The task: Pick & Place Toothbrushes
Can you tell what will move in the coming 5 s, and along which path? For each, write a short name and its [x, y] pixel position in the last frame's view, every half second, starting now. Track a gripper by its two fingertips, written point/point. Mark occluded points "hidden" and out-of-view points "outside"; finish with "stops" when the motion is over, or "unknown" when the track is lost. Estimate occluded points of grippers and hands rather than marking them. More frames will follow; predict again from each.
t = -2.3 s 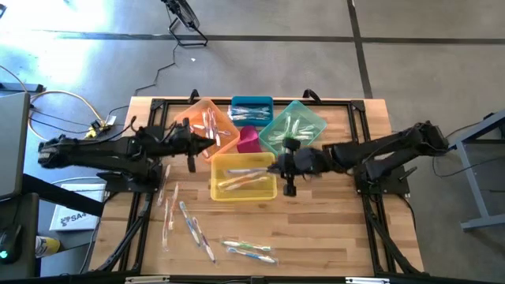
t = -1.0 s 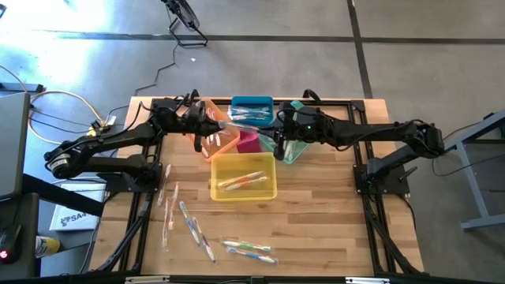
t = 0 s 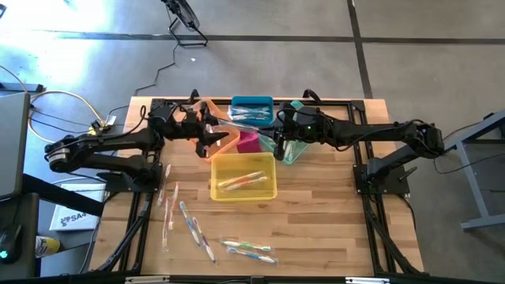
robot's left gripper: [230, 123]/[229, 133] [233, 122]/[233, 133] [234, 125]/[234, 135] [234, 125]/[234, 135] [235, 128]/[234, 139] [236, 128]/[236, 138] [236, 131]/[236, 134] stops

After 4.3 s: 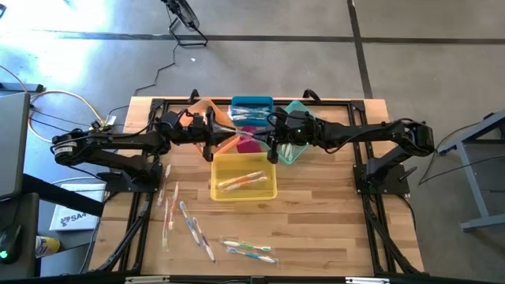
wrapped blue toothbrush: [237, 132] [239, 131] [241, 130] [242, 122] [246, 110] [247, 102] [247, 106] [248, 111] stops
robot's left gripper: [236, 131]/[236, 134] [236, 132]/[236, 134] [236, 130]/[236, 131] [232, 117]/[233, 118] [237, 102]/[237, 103] [246, 97]/[246, 98] [244, 99]/[245, 99] [245, 98]/[248, 99] [243, 98]/[249, 101] [245, 99]/[250, 103] [248, 103]/[249, 103]
robot's right gripper: [253, 135]/[253, 134] [253, 136]/[253, 135] [252, 140]/[253, 133] [267, 137]/[274, 122] [272, 158]/[274, 148] [275, 170]/[275, 170] [273, 172]/[273, 172] [273, 172]/[273, 172] [273, 172]/[273, 172] [272, 171]/[272, 170] [277, 160]/[277, 160]

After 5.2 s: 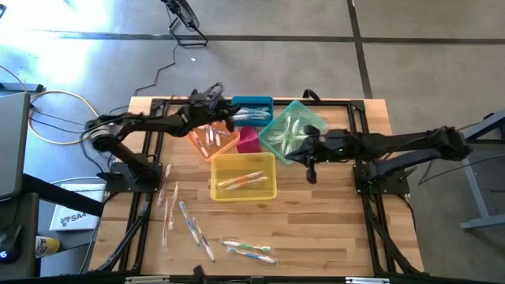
wrapped blue toothbrush: [189, 223] [189, 223] [189, 223] [189, 223] [189, 223] [189, 223] [189, 223] hidden hidden hidden [178, 235]
robot's left gripper: [241, 107]/[242, 107] [225, 130]/[225, 130] [217, 160]/[217, 160] [210, 179]/[210, 179] [211, 201]/[211, 201] [210, 218]/[210, 218] [210, 224]/[210, 225] [210, 233]/[205, 239] [209, 244]/[204, 250] [211, 244]/[206, 250] [212, 249]/[211, 250]
robot's right gripper: [285, 157]/[285, 157] [303, 150]/[303, 149] [305, 153]/[305, 153] [302, 155]/[302, 154] [298, 154]/[298, 154] [295, 156]/[295, 155] stops

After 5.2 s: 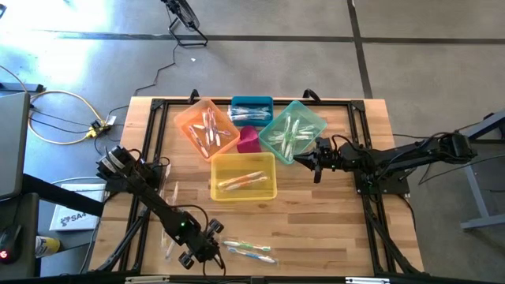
wrapped dark red toothbrush: hidden hidden hidden hidden [205, 147] [202, 130] [199, 122] [199, 124] [202, 127] [205, 130] [205, 130]
robot's left gripper: [212, 249]/[211, 250] [213, 247]/[212, 248] [210, 225]/[209, 226] [213, 182]/[213, 183] [215, 143]/[215, 144] [216, 134]/[216, 135] [213, 128]/[213, 129] [212, 128]/[212, 129] [214, 130]/[214, 131] [214, 128]/[215, 133] [216, 132]/[217, 134]

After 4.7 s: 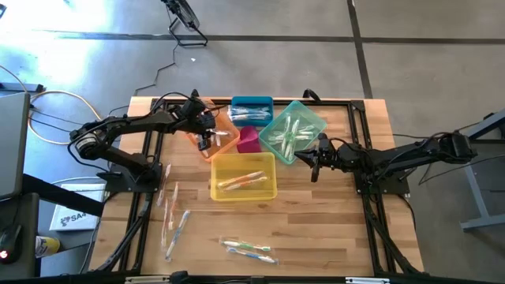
robot's left gripper: [214, 128]/[215, 133] [219, 133]/[219, 134] [224, 147]/[224, 147] [228, 171]/[228, 171] [228, 188]/[228, 188] [234, 201]/[234, 201] [242, 224]/[242, 224] [243, 240]/[243, 240] stops
robot's right gripper: [294, 153]/[294, 153] [294, 153]/[294, 153] [294, 153]/[294, 153] [294, 155]/[294, 155] [294, 155]/[294, 155] [294, 156]/[294, 155] [294, 158]/[294, 158] [294, 159]/[294, 159] [294, 165]/[294, 164] stops

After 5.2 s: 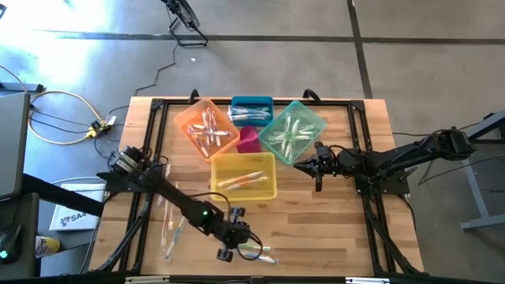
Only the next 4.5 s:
wrapped green toothbrush: [246, 245] [246, 246] [247, 247] [249, 240] [251, 226] [252, 227] [256, 234] [262, 210] [264, 187] [255, 182]
robot's left gripper: [246, 236]/[244, 242] [245, 241]/[244, 247] [246, 244]/[244, 250] [248, 235]/[247, 240] [252, 224]/[251, 229] [252, 227]/[252, 228] [256, 232]/[256, 232] [261, 209]/[261, 209] [263, 184]/[263, 184] [251, 183]/[251, 183]

